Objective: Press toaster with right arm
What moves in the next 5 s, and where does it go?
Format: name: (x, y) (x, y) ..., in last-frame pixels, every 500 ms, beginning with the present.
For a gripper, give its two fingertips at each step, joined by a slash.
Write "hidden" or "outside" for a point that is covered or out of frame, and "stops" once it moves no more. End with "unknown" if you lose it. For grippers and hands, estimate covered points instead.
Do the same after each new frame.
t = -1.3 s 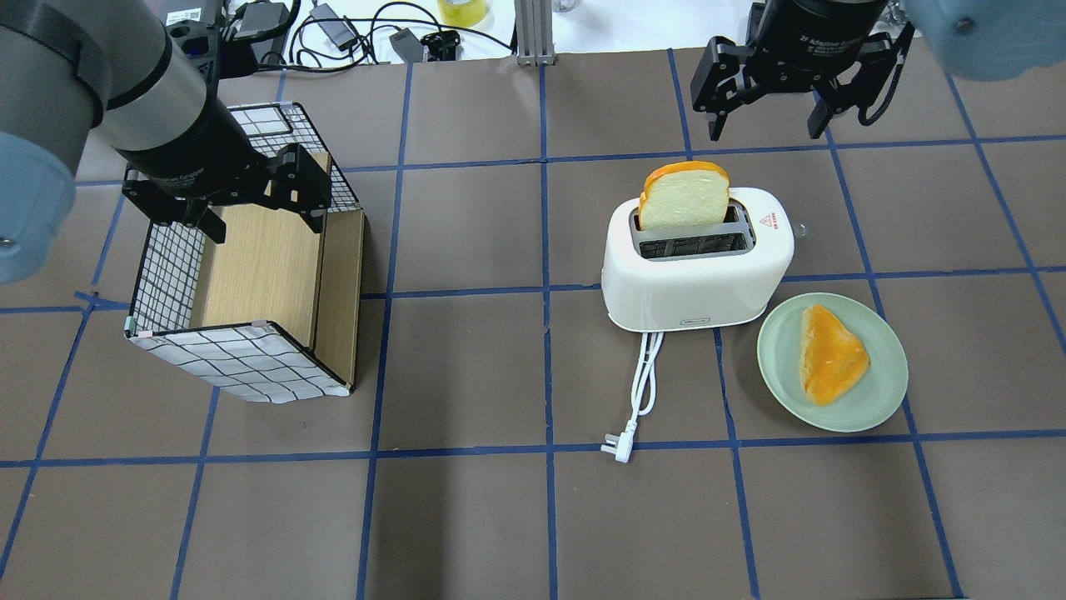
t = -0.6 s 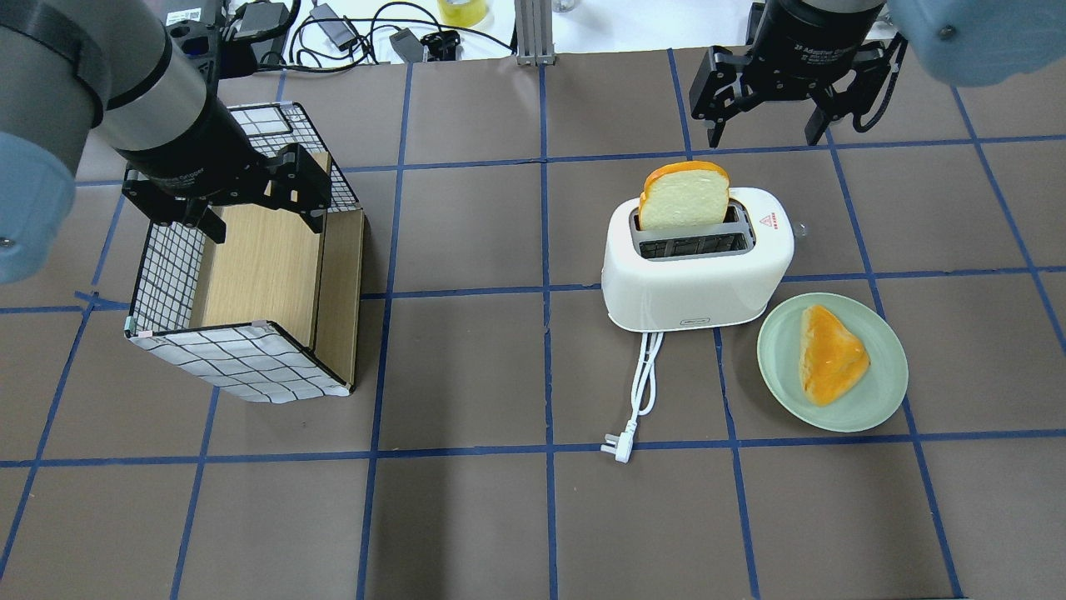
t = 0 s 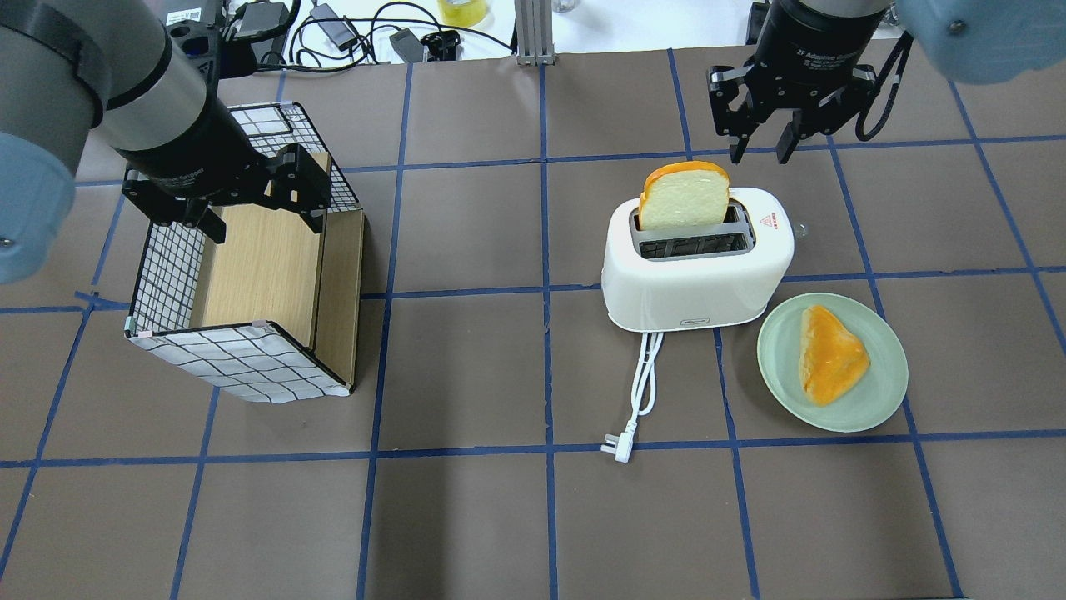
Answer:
white bread slice with orange crust: (685, 200) (685, 200) (685, 200) (685, 200) (685, 200) (685, 200) (685, 200) (685, 202) (685, 206) (685, 214) (685, 222)
robot's right gripper: (729, 154)/(787, 154) (797, 162)/(797, 162) (866, 182)/(867, 182) (845, 219)/(845, 219) (820, 224)/(820, 224) (811, 223)/(812, 223) (805, 226)/(806, 226) (799, 228)/(799, 228) (798, 228)/(799, 228) (796, 233)/(796, 233) (793, 238)/(793, 238)

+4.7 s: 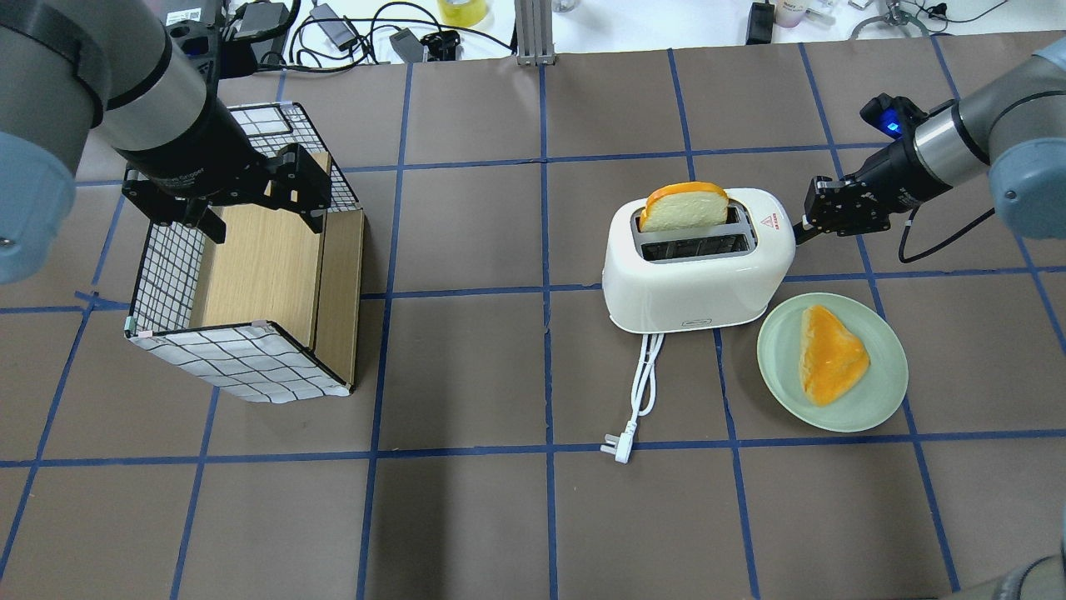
robot's right gripper: (795, 235)/(795, 235) (792, 240)/(792, 240) (788, 245)/(788, 245) (786, 246)/(786, 246) (793, 240)/(793, 240) (802, 230)/(802, 230) (819, 214)/(819, 214) (843, 170)/(844, 170) (833, 146)/(833, 146) (777, 160)/(778, 160) (757, 156)/(759, 156)

